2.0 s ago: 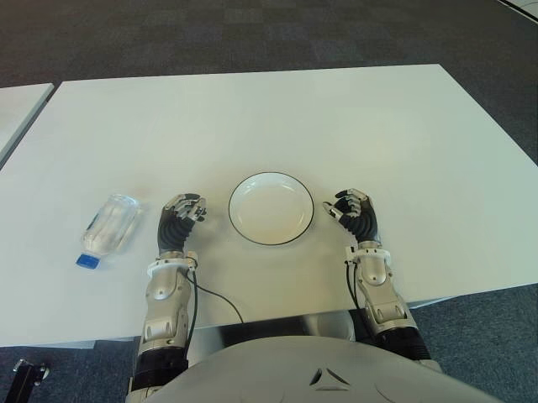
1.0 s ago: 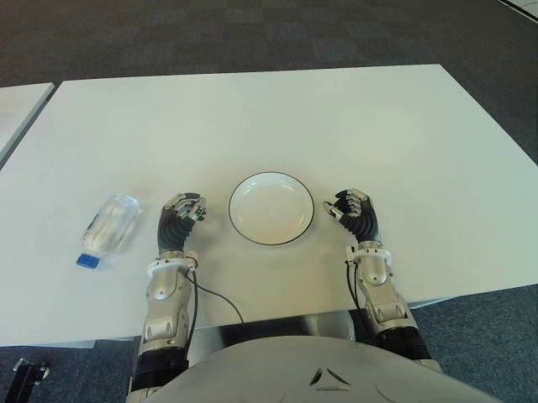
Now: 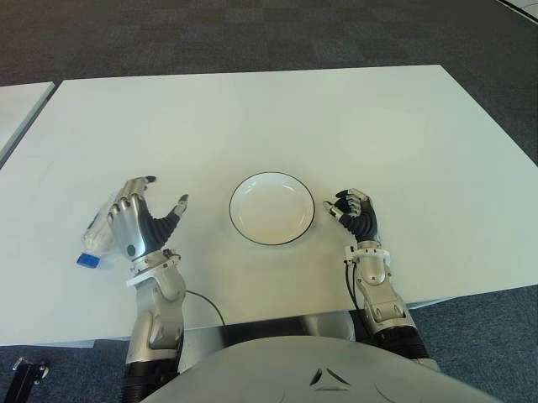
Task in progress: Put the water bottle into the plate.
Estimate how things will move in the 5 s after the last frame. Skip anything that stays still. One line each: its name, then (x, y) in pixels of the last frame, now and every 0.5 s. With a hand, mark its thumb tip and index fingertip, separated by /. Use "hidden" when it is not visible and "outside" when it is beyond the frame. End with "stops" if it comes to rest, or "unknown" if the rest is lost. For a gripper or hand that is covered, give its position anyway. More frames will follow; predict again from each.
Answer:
clear water bottle with blue cap: (109, 229) (109, 229) (109, 229) (109, 229) (89, 228) (89, 216) (113, 212) (119, 217) (122, 217) (124, 217) (127, 217)
left robot hand: (187, 195)/(156, 178) (158, 191)/(101, 178) (138, 191)/(67, 181) (131, 197)/(63, 190) (126, 209)/(65, 204) (129, 208)/(77, 196) (148, 206)/(109, 190) (159, 206)/(115, 196) stops

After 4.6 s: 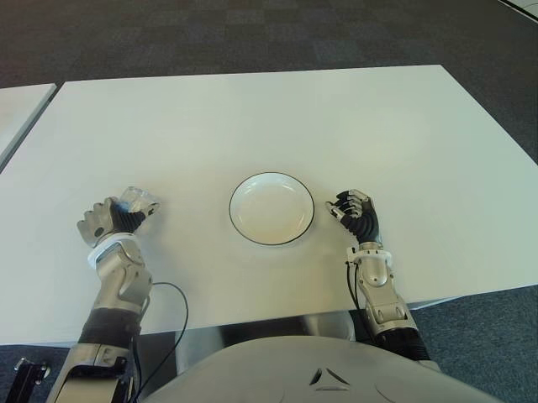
clear water bottle with blue cap: (124, 217) (127, 217) (130, 217) (145, 210) (169, 160) (205, 150) (243, 150) (267, 169) (272, 188) (275, 192) (276, 195)
left robot hand: (158, 204)/(115, 198) (161, 204)/(118, 198) (164, 204)/(121, 198) (179, 199)/(137, 189) (204, 156)/(164, 135) (244, 155)/(208, 124) (275, 163)/(250, 125) (294, 186)/(278, 149) (295, 210)/(284, 171) (295, 213)/(287, 174) (292, 219)/(294, 179)

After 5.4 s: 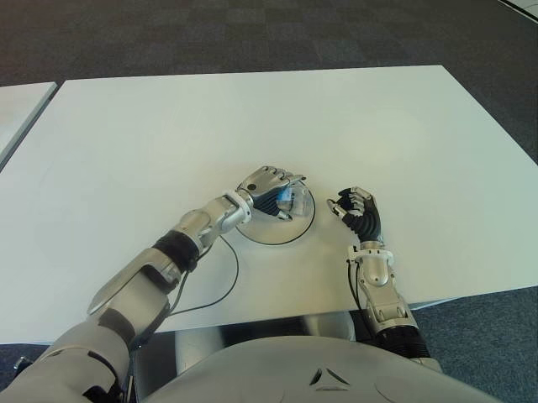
left robot hand: (292, 220)/(306, 177) (293, 219)/(306, 177) (295, 220)/(306, 178) (297, 220)/(305, 177) (300, 220)/(304, 176) (292, 211)/(289, 165) (282, 200)/(271, 152) (261, 183)/(243, 143) (230, 176)/(221, 156) (213, 184)/(209, 175) (208, 200)/(206, 194)

